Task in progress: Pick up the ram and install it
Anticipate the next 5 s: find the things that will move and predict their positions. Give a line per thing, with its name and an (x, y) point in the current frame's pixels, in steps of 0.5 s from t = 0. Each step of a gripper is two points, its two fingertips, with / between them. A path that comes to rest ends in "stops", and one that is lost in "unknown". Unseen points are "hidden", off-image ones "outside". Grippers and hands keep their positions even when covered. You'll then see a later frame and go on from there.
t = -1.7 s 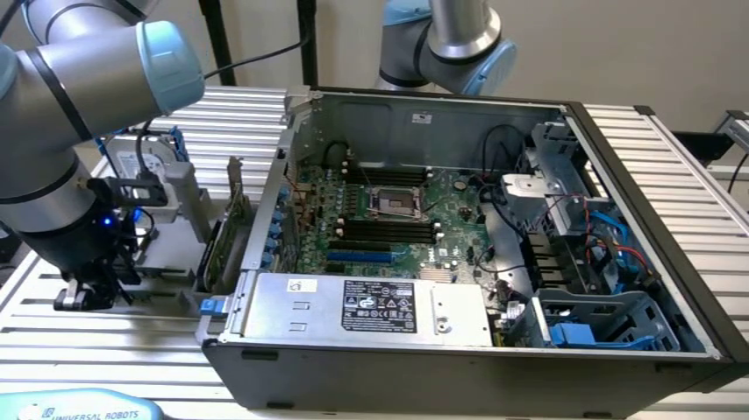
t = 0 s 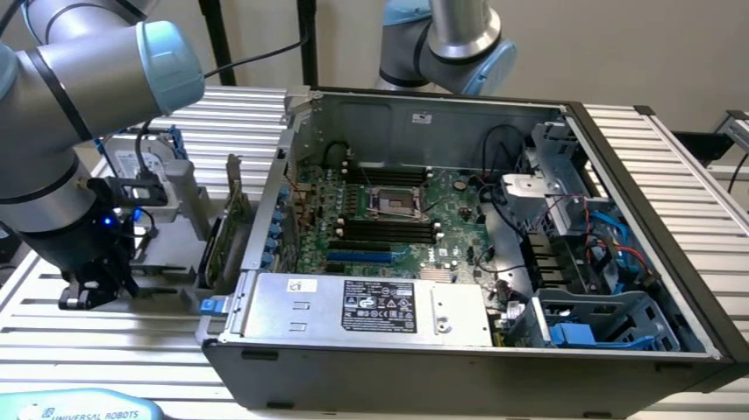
green RAM stick: (130, 293) (130, 293) (130, 293) (126, 284) (122, 275) (118, 267) (114, 258) (114, 246) (116, 232) (126, 217) (136, 203)
gripper: (126, 292)/(125, 295) (126, 292)/(125, 295) (126, 291)/(125, 294) (122, 285)/(121, 288) (118, 277)/(116, 280) (112, 267)/(111, 270) (109, 255)/(107, 258) (110, 243)/(109, 246) (116, 230)/(115, 233) (125, 216)/(123, 219) (135, 201)/(133, 203)

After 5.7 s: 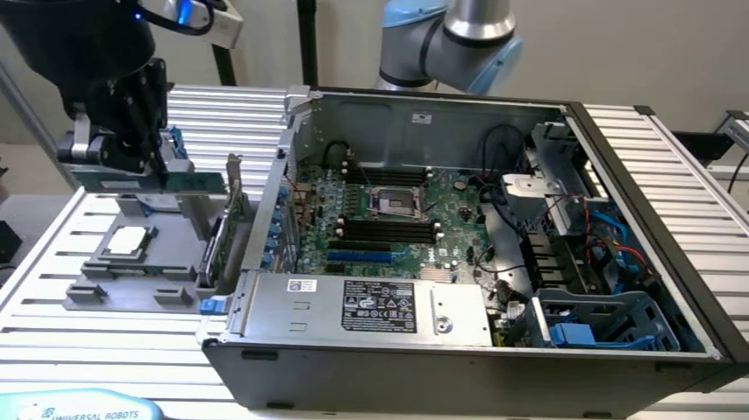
green RAM stick: (150, 182) (172, 176) (194, 170) (216, 164) (239, 159) (263, 158) (287, 157) (307, 154) (321, 149) (331, 144) (342, 142)
gripper: (156, 179)/(154, 181) (178, 169)/(177, 172) (201, 162)/(200, 165) (224, 156)/(223, 159) (246, 154)/(245, 157) (269, 153)/(269, 156) (294, 153)/(293, 156) (314, 150)/(314, 153) (328, 146)/(328, 148) (338, 139)/(337, 142) (350, 137)/(350, 140)

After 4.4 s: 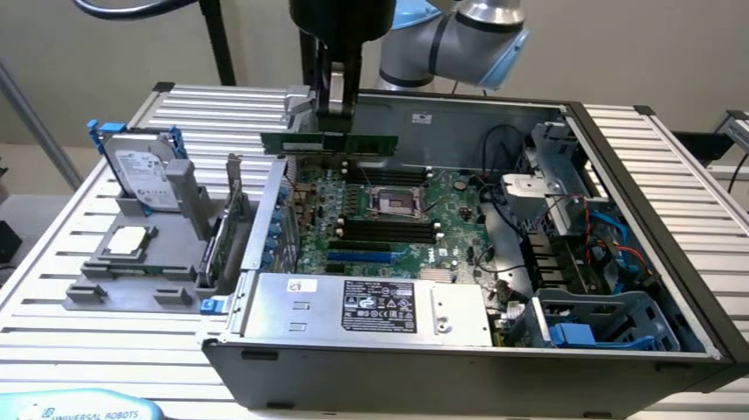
green RAM stick: (329, 145) (340, 142) (355, 142) (374, 144) (380, 144) (384, 145) (388, 147) (392, 150) (396, 153) (396, 159) (395, 164)
gripper: (336, 140)/(335, 143) (347, 138)/(347, 140) (362, 138)/(362, 140) (379, 140)/(379, 142) (385, 140)/(386, 142) (387, 139)/(388, 141) (390, 141)/(391, 143) (394, 146)/(394, 148) (398, 150)/(398, 152) (398, 156)/(398, 158) (398, 162)/(398, 164)

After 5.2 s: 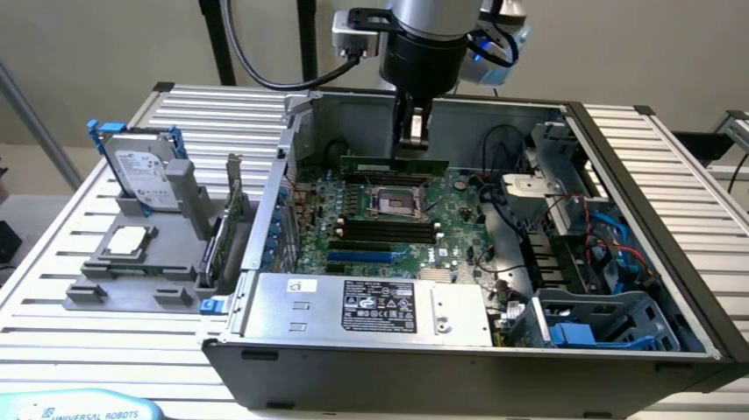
green RAM stick: (394, 166) (394, 171) (394, 176) (394, 182) (394, 187) (394, 193) (394, 198) (394, 203) (394, 208) (394, 212) (393, 216)
gripper: (397, 164)/(397, 166) (397, 170)/(397, 172) (397, 175)/(397, 177) (398, 180)/(398, 182) (400, 186)/(400, 188) (401, 190)/(401, 192) (401, 196)/(401, 198) (400, 201)/(400, 203) (400, 205)/(400, 207) (399, 210)/(399, 212) (399, 215)/(399, 217)

